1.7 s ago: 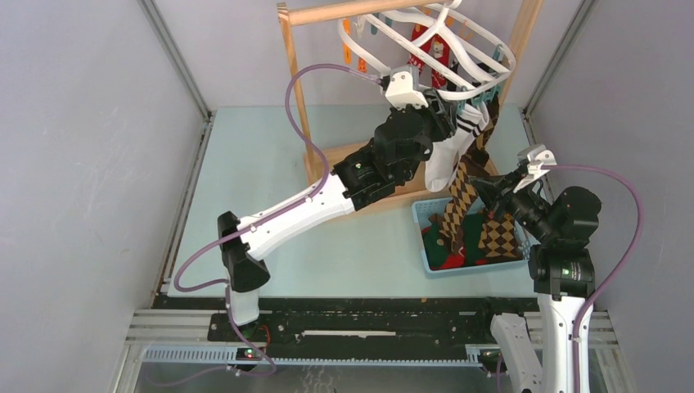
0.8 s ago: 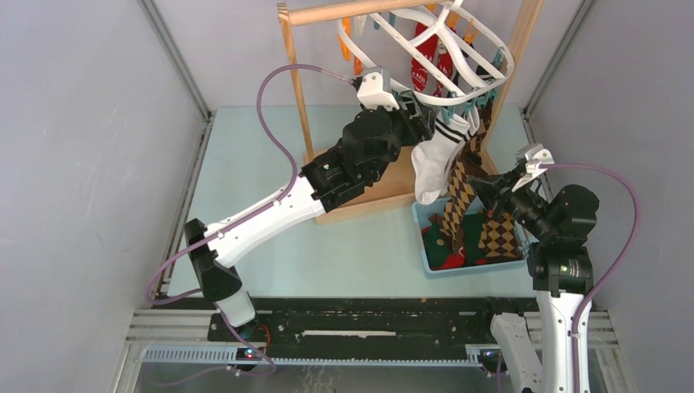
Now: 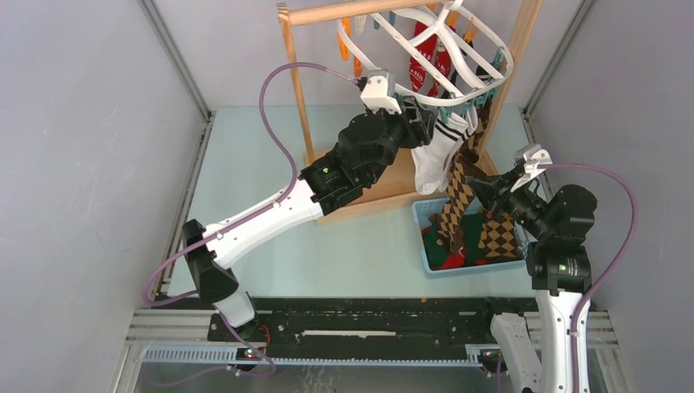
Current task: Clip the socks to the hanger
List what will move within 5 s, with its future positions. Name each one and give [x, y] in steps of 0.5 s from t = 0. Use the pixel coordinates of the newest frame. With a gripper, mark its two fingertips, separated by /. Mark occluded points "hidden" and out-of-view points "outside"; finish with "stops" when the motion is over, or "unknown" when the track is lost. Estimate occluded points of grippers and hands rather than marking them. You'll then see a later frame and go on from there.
brown argyle sock: [457, 206] [457, 206] [457, 206] [457, 206] [457, 206] [449, 202] [437, 186] [429, 172] [424, 169] stops
robot's left gripper: [412, 110]/[435, 110] [417, 114]/[438, 115] [418, 110]/[438, 111] [425, 105]/[441, 105] [428, 103]/[439, 104] [426, 97]/[436, 97] [420, 102]/[430, 101] stops
robot's right gripper: [469, 177]/[469, 177] [469, 178]/[469, 178] [469, 178]/[469, 178] [469, 178]/[469, 178] [469, 178]/[469, 178] [457, 179]/[457, 179] [441, 164]/[441, 164] [438, 140]/[438, 140] [431, 140]/[431, 140] stops

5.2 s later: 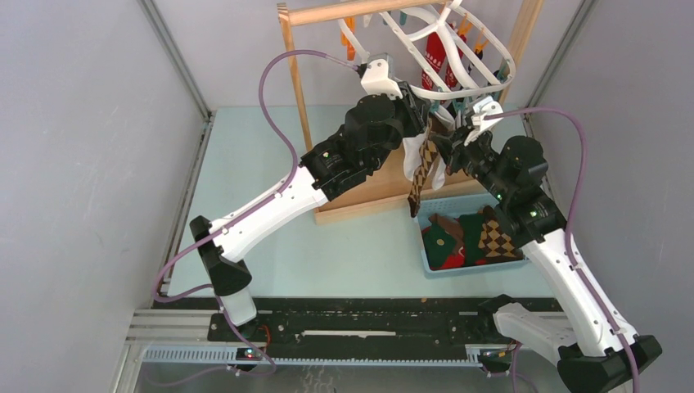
brown argyle sock: [424, 165] [421, 167] [420, 169] [421, 167] [421, 167] [418, 167] [417, 165] [413, 161] stops
robot's left gripper: [417, 102]/[427, 101] [417, 102]/[427, 101] [417, 102]/[427, 101] [416, 102]/[426, 100] [415, 101]/[425, 100] [415, 102]/[425, 100] [416, 102]/[425, 100] [416, 102]/[425, 100] [416, 102]/[426, 100] [414, 103]/[426, 101] [402, 109]/[429, 103]
robot's right gripper: [432, 134]/[432, 134] [429, 135]/[429, 135] [424, 137]/[424, 137] [425, 136]/[425, 136] [427, 135]/[427, 135] [424, 134]/[424, 134] [419, 133]/[419, 133] [421, 126]/[421, 126] stops

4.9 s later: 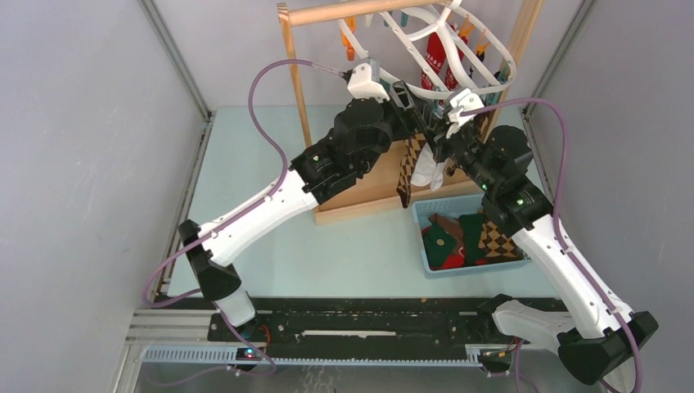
brown argyle sock: [411, 158] [417, 161] [428, 162] [444, 161] [450, 164] [454, 165] stops
white round clip hanger: [428, 47] [428, 48] [428, 50] [428, 53] [429, 58] stops
robot's left gripper: [404, 108]/[430, 102] [387, 122]/[416, 116] [375, 137]/[403, 139] [369, 146]/[396, 156] [366, 154]/[394, 168] [371, 161]/[397, 183] [372, 157]/[396, 179] [359, 153]/[383, 169] [341, 161]/[367, 170] stops
robot's right gripper: [420, 122]/[420, 122] [425, 126]/[425, 126] [440, 126]/[440, 126] [460, 125]/[460, 125] [465, 131]/[476, 124] [474, 149]/[495, 136] [478, 186]/[501, 175] [475, 206]/[496, 196] [489, 212]/[502, 208] [487, 220]/[499, 219] [500, 217]/[500, 217]

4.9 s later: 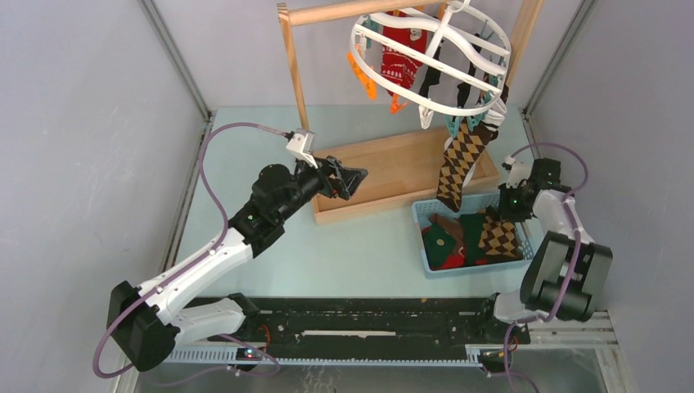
brown argyle sock: [499, 233] [500, 216] [455, 224] [437, 222] [428, 216] [419, 218] [411, 220] [405, 218] [399, 216] [395, 215] [393, 209]
robot's left gripper: [341, 162]/[365, 170] [350, 162]/[370, 174] [381, 191]/[393, 222] [397, 212]/[404, 249] [399, 213]/[410, 237] [392, 233]/[392, 233] [387, 231]/[387, 231] [386, 214]/[386, 214] [386, 202]/[386, 202] [389, 198]/[389, 198] [389, 197]/[389, 197]
robot's right gripper: [497, 219]/[497, 219] [508, 198]/[508, 198] [463, 202]/[463, 202] [431, 212]/[431, 212] [428, 205]/[428, 205] [428, 205]/[428, 205] [425, 203]/[425, 203] [417, 215]/[425, 190] [399, 240]/[400, 205] [395, 217]/[400, 195] [399, 238]/[405, 203]

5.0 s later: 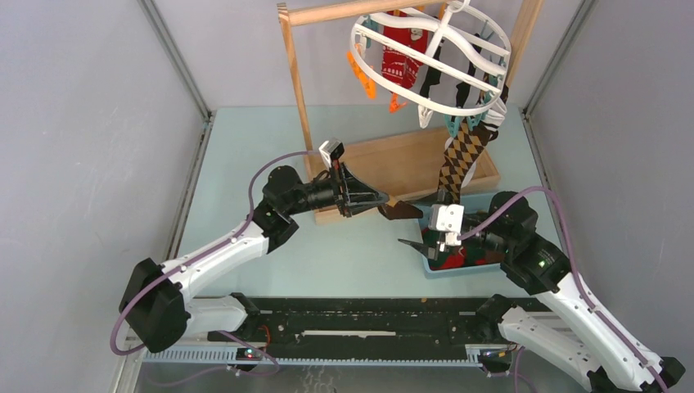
brown argyle sock: [394, 207] [392, 210] [393, 219] [397, 232] [400, 239] [401, 241] [400, 240] [405, 236] [411, 234] stops
robot's left gripper: [389, 197]/[389, 197] [389, 197]/[389, 197] [387, 196]/[385, 188] [368, 204]/[371, 244] [391, 209]/[393, 241] [402, 211]/[403, 231] [409, 215]/[410, 226] [414, 214]/[414, 214] [415, 210]/[415, 210] [416, 197]/[415, 211] [417, 203]/[417, 203]
robot's right gripper: [399, 238]/[405, 203] [400, 210]/[403, 202] [405, 206]/[405, 206] [413, 216]/[413, 216] [413, 223]/[413, 223] [412, 226]/[412, 226] [412, 227]/[412, 227] [412, 234]/[413, 221] [414, 225]/[415, 215] [415, 221]/[415, 221] [415, 227]/[416, 219]

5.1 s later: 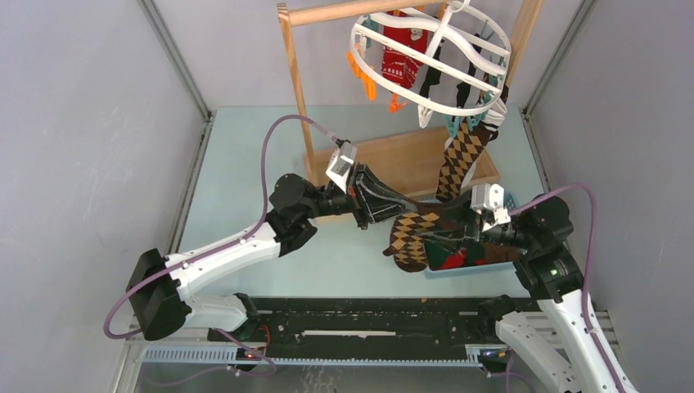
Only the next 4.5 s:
brown argyle sock: [413, 236] [408, 236] [412, 242] [415, 241] [424, 235] [434, 223] [440, 211] stops
robot's left gripper: [417, 205]/[417, 205] [414, 208]/[414, 208] [418, 203]/[418, 206] [426, 207]/[427, 211] [393, 173]/[404, 186] [399, 136]/[420, 148] [433, 131]/[457, 136] [437, 134]/[460, 137] [441, 124]/[463, 127] [447, 116]/[465, 118]
robot's right gripper: [416, 231]/[419, 212] [421, 221]/[424, 209] [421, 224]/[421, 224] [423, 219]/[423, 219] [438, 209]/[438, 209] [455, 192]/[455, 192] [466, 178]/[466, 178] stops

